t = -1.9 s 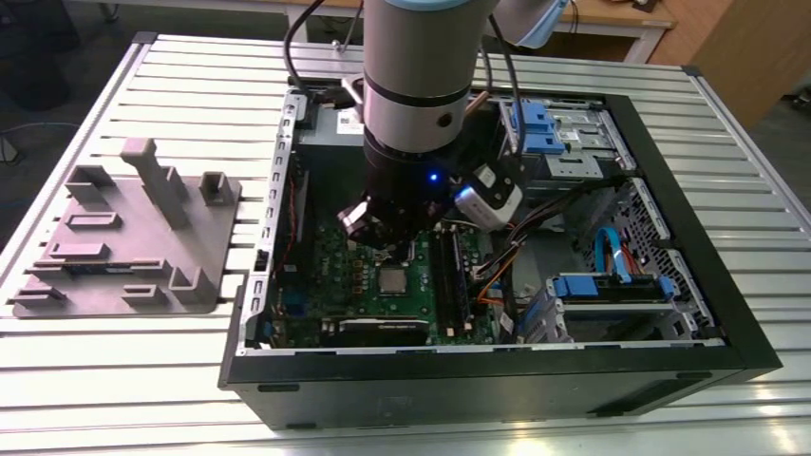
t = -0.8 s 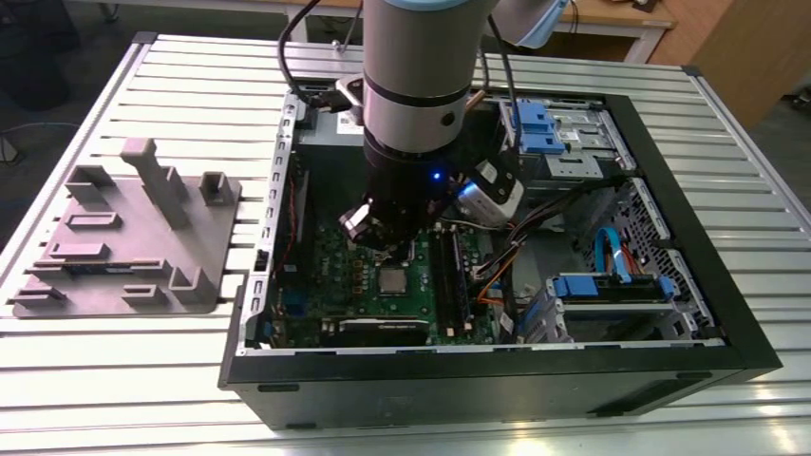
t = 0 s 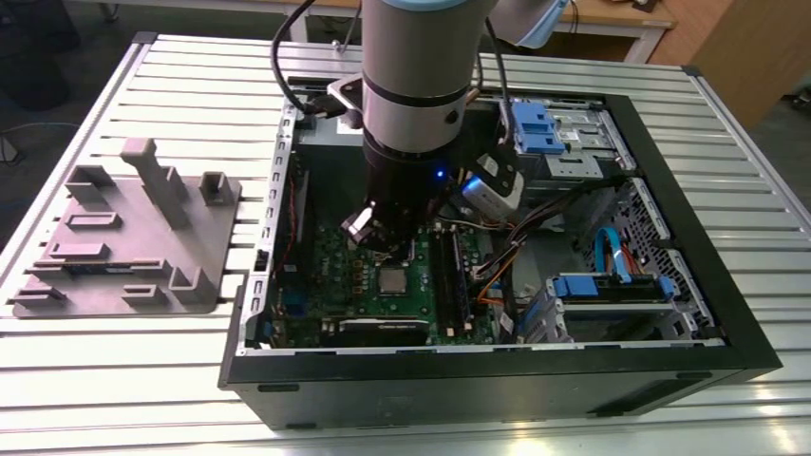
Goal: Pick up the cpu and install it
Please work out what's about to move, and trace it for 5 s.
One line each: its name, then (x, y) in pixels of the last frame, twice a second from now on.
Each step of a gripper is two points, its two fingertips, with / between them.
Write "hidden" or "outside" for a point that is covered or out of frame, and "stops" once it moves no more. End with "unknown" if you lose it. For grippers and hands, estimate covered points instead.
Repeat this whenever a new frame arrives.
black robot gripper: (388, 253)/(399, 247) (389, 253)/(399, 247) (389, 253)/(399, 247) (389, 253)/(399, 247) (389, 253)/(399, 247) (392, 253)/(402, 247) (398, 253)/(408, 246) (399, 247)/(408, 239) stops

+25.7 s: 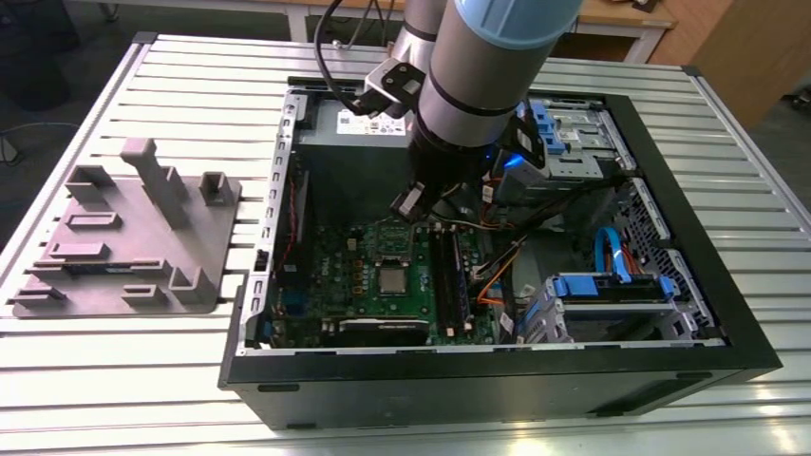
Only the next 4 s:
black robot gripper: (403, 220)/(409, 213) (403, 220)/(409, 213) (403, 220)/(409, 213) (403, 221)/(410, 213) (404, 223)/(410, 215) (404, 226)/(411, 219) (404, 230)/(411, 223) (404, 234)/(411, 227) (404, 238)/(411, 231)

